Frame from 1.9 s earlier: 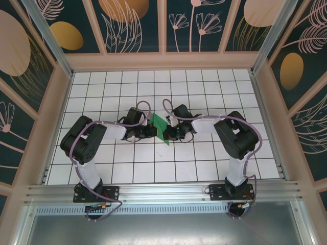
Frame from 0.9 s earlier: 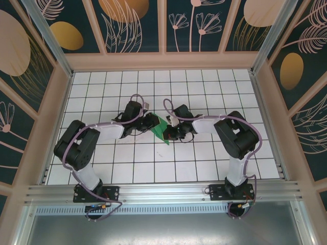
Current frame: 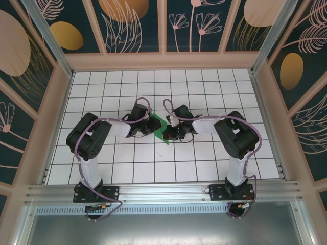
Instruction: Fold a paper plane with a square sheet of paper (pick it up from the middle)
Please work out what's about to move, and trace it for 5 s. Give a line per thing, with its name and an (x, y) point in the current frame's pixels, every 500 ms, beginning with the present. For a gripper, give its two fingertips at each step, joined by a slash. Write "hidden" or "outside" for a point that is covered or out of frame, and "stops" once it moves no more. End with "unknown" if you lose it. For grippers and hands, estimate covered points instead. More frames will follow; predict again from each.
robot's left gripper: (160, 127)/(161, 126) (159, 127)/(161, 127) (159, 127)/(160, 127) (159, 127)/(160, 127) (158, 124)/(159, 124) (158, 122)/(159, 122) (156, 118)/(157, 118) (157, 117)/(158, 117) (153, 112)/(154, 112) (150, 108)/(152, 108) (157, 101)/(158, 100)
robot's right gripper: (163, 138)/(164, 139) (163, 138)/(164, 138) (161, 131)/(162, 131) (162, 135)/(163, 135) stops

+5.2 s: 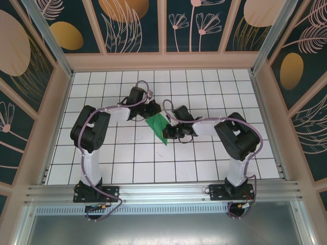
robot's left gripper: (161, 110)/(161, 110) (160, 116)/(161, 116) (160, 115)/(161, 115) (157, 111)/(158, 111) (153, 104)/(155, 103) (159, 118)/(160, 118) (160, 125)/(161, 124) stops

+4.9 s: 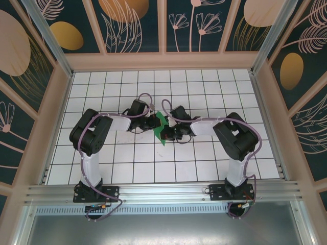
robot's left gripper: (160, 125)/(160, 124) (160, 125)/(160, 124) (160, 124)/(161, 124) (160, 117)/(163, 116) (161, 126)/(162, 125) (157, 131)/(159, 131) (157, 134)/(158, 134) stops
robot's right gripper: (161, 138)/(161, 138) (163, 142)/(163, 142) (165, 147)/(165, 147) (167, 133)/(171, 134) (166, 132)/(171, 133) (166, 129)/(171, 131) (164, 130)/(170, 131) (165, 123)/(171, 125) (164, 123)/(169, 124) (162, 126)/(166, 128) (158, 128)/(162, 129)

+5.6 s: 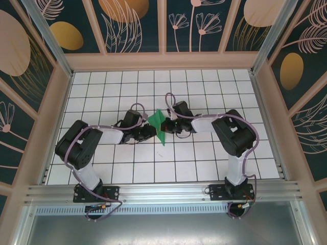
green folded paper: (158, 125) (175, 126) (166, 140) (161, 139) (159, 140) (158, 140) (157, 140) stops
robot's left gripper: (155, 134)/(157, 133) (141, 120)/(146, 117) (131, 126)/(135, 123) (132, 126)/(136, 122) (135, 127)/(138, 124) (135, 128)/(139, 124) (138, 130)/(141, 127) (148, 133)/(151, 131) stops
robot's right gripper: (161, 129)/(161, 129) (176, 127)/(177, 127) (166, 141)/(167, 140) (156, 142)/(162, 140) (154, 145)/(160, 142) (154, 145)/(158, 144) stops

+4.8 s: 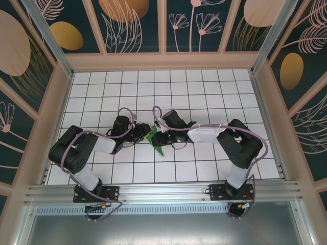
robot's left gripper: (150, 132)/(152, 129) (150, 132)/(152, 130) (150, 131)/(152, 128) (153, 134)/(156, 131) (155, 136)/(157, 134) stops
robot's right gripper: (152, 143)/(156, 143) (157, 147)/(157, 147) (158, 149)/(158, 149) (157, 148)/(157, 148) (156, 148)/(157, 148) (158, 147)/(160, 147) (160, 147)/(161, 147) (161, 146)/(163, 146) (158, 146)/(159, 146) (161, 149)/(162, 149) (162, 149)/(163, 149)

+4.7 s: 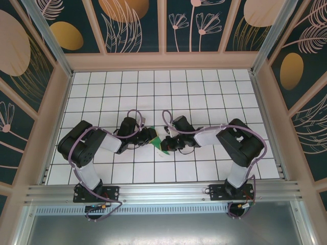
robot's left gripper: (156, 137)/(158, 135) (156, 137)/(158, 135) (156, 137)/(158, 135) (156, 137)/(158, 135) (156, 137)/(158, 135) (156, 137)/(158, 135) (156, 137)/(158, 135) (156, 137)/(158, 135) (156, 137)/(159, 135) (155, 131)/(157, 129) (158, 143)/(159, 142)
robot's right gripper: (161, 149)/(162, 149) (164, 151)/(165, 151) (164, 151)/(165, 151) (162, 147)/(162, 147) (163, 154)/(164, 154) (165, 156)/(165, 156) (166, 157)/(166, 157) (161, 148)/(162, 148) stops

